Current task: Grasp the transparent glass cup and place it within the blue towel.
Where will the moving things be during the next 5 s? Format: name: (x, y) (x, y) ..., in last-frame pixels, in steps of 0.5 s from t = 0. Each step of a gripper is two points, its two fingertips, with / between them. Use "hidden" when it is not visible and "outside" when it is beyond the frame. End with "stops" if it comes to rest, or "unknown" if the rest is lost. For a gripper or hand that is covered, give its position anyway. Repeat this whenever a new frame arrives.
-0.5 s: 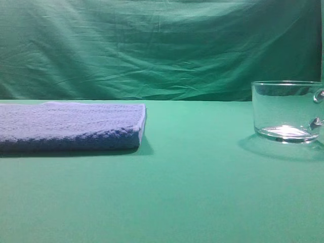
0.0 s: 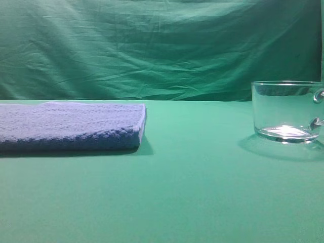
transparent glass cup: (288, 111) (288, 111) (288, 111) (288, 111) (288, 111) (288, 111) (288, 111) (288, 111) (283, 108) (226, 76) (104, 39)
black robot gripper: outside outside outside outside outside outside outside (310, 108)/(323, 113) (312, 114)/(320, 118) (253, 75)/(264, 78) (124, 33)/(136, 34)

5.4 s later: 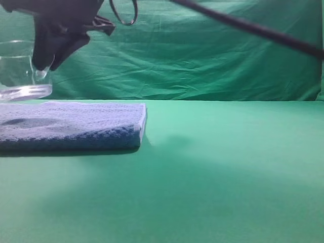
transparent glass cup: (23, 70) (22, 88) (21, 96) stops
black robot gripper: (39, 69)/(53, 70) (26, 88)/(58, 84) outside outside outside outside outside outside outside outside outside

